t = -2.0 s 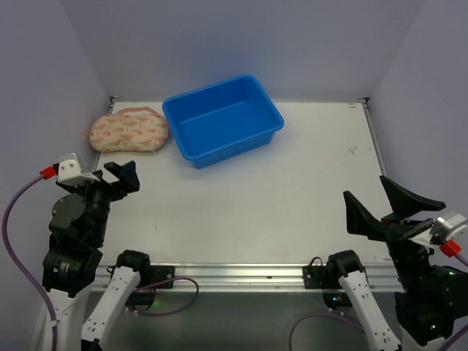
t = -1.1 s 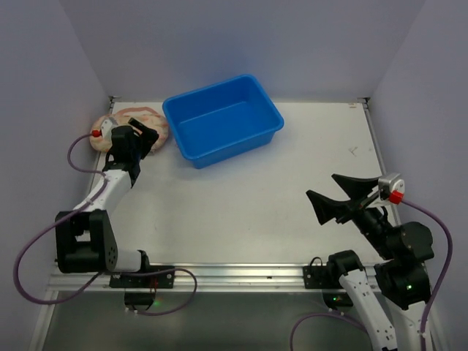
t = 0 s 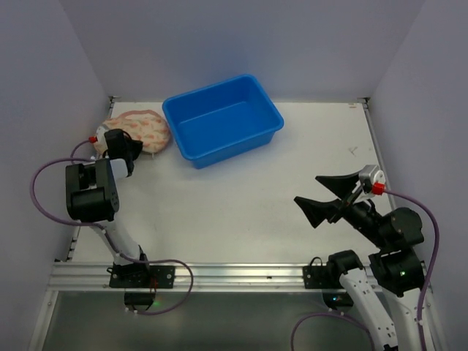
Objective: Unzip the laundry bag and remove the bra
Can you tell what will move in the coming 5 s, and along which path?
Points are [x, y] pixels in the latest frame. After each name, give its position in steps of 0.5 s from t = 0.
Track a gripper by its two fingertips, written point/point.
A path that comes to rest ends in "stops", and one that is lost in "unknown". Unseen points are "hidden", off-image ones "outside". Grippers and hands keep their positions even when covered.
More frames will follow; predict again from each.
peach floral mesh laundry bag: [134, 132] [185, 112] [252, 178] [249, 191] [246, 192] [247, 192] [249, 191] [250, 190] [254, 184] [258, 178] [258, 178]
robot's left gripper: [140, 142]/[140, 142] [183, 128]/[183, 128] [243, 190]/[243, 190] [231, 208]/[244, 206] [224, 215]/[238, 213] [226, 215]/[239, 214] [234, 215]/[244, 216] [244, 216]/[244, 216] [255, 204]/[255, 204] [262, 194]/[262, 194] [261, 194]/[261, 194]
robot's right gripper: [297, 197]/[316, 178] [299, 195]/[319, 177] [295, 194]/[314, 181] [275, 206]/[292, 204] [270, 210]/[282, 210] [272, 203]/[278, 203] [274, 201]/[280, 202] [273, 200]/[279, 201] [267, 200]/[277, 199] [262, 216]/[273, 214] [259, 207]/[268, 206]

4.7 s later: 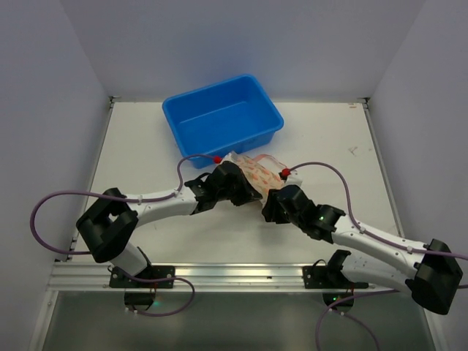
peach floral mesh laundry bag: [258, 178] [257, 178] [257, 178] [257, 181] [258, 188] [272, 197] [272, 197] [271, 197] [268, 194] [252, 197] [236, 199]
white bra: hidden hidden hidden hidden hidden hidden hidden hidden hidden [246, 202] [234, 202]
robot's left gripper: [260, 196]/[260, 196] [261, 194]/[261, 194] [261, 193]/[261, 193] [257, 198]/[257, 198] [229, 212]/[229, 212] [211, 199]/[231, 195] [215, 215]/[231, 206] [227, 211]/[239, 203] [232, 203]/[232, 203] [211, 204]/[211, 204] [207, 190]/[226, 182]
robot's right gripper: [263, 210]/[273, 210] [259, 205]/[265, 205] [261, 203]/[261, 203] [275, 206]/[275, 206] [273, 220]/[273, 220] [248, 225]/[248, 225] [239, 221]/[239, 221] [238, 221]/[238, 221] [243, 217]/[243, 217] [274, 208]/[274, 208] [249, 222]/[249, 222]

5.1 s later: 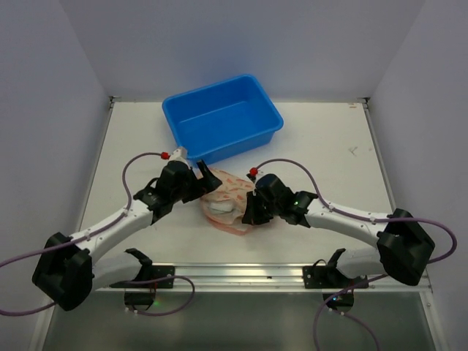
peach floral mesh laundry bag: [233, 200] [214, 204] [213, 201] [214, 198] [219, 193] [236, 194] [246, 190] [246, 187] [244, 188] [239, 194] [233, 199]
white bra: [230, 203] [212, 208] [212, 205] hidden hidden hidden hidden hidden hidden hidden hidden
robot's left gripper: [201, 191]/[221, 183] [172, 196]/[193, 184] [185, 217]/[204, 205] [199, 222]/[214, 211] [196, 207]/[196, 207] [211, 198]/[214, 198] [224, 179]/[245, 175] [220, 213]/[237, 206] [233, 210]/[233, 210] [217, 219]/[217, 219] [200, 222]/[216, 219]
robot's right gripper: [243, 221]/[243, 221] [234, 219]/[234, 219] [231, 218]/[231, 218] [232, 220]/[232, 220] [252, 211]/[252, 211] [269, 216]/[269, 216] [255, 234]/[255, 234] [244, 230]/[244, 230] [249, 230]/[249, 230] [268, 224]/[268, 224] [266, 226]/[283, 224]

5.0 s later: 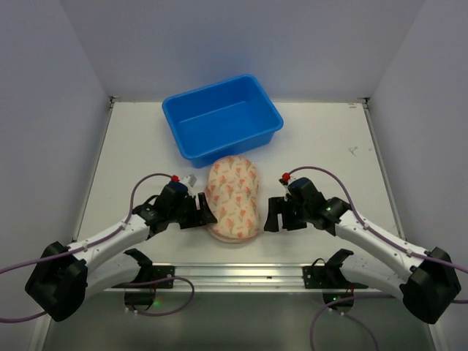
peach floral mesh laundry bag: [233, 199] [233, 199] [233, 199] [232, 199] [232, 198] [230, 195] [247, 199] [252, 203] stops
robot's left gripper: [202, 223]/[216, 220] [200, 195]/[215, 193] [208, 197]/[215, 196] [212, 196]/[216, 196] [212, 195]/[212, 195] [240, 167]/[240, 167] [292, 184]/[298, 186] [271, 167]/[295, 172] [211, 188]/[232, 188] [215, 187]/[233, 186] [218, 182]/[229, 180]
robot's right gripper: [266, 227]/[283, 225] [271, 203]/[292, 199] [272, 205]/[293, 202] [271, 205]/[292, 202] [272, 205]/[292, 201] [279, 200]/[300, 198] [301, 197]/[321, 196] [307, 196]/[327, 196] [281, 199]/[301, 197] [280, 200]/[299, 198] [279, 202]/[298, 199]

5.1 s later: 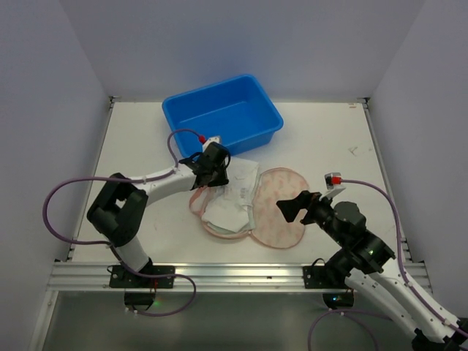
white bra: [231, 195] [232, 190] [227, 161] [210, 88] [205, 68] [225, 92] [220, 116] [219, 127] stops
robot's left gripper: [221, 181]/[227, 180] [226, 173]/[227, 173] [224, 147]/[224, 147] [197, 60]/[197, 60] [203, 45]/[203, 45] [214, 77]/[214, 77] [214, 107]/[224, 110] [202, 109]/[221, 110] [218, 178]/[237, 178] [220, 187]/[235, 186] [230, 186]/[230, 186]

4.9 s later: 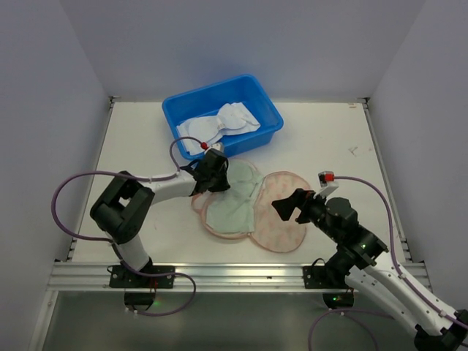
peach floral mesh laundry bag: [254, 205] [254, 207] [254, 207] [254, 207] [254, 207] [254, 207] [254, 207] [252, 217] [252, 223] stops
pale green bra: [233, 197] [244, 157] [225, 107] [215, 99] [211, 114] [218, 125] stops
robot's left gripper: [229, 186]/[229, 186] [236, 159]/[236, 159] [201, 84]/[201, 84] [207, 87]/[207, 87] [216, 99]/[216, 99] [211, 93]/[228, 99] [165, 123]/[190, 122] [141, 155]/[168, 152] [137, 159]/[164, 155] stops
robot's right gripper: [274, 202]/[293, 201] [280, 202]/[298, 200] [288, 199]/[306, 196] [283, 200]/[303, 195] [277, 200]/[297, 195] [275, 197]/[297, 197] [214, 202]/[235, 194] [206, 262]/[217, 242] [233, 230]/[250, 215] [283, 198]/[303, 206] [289, 201]/[300, 207]

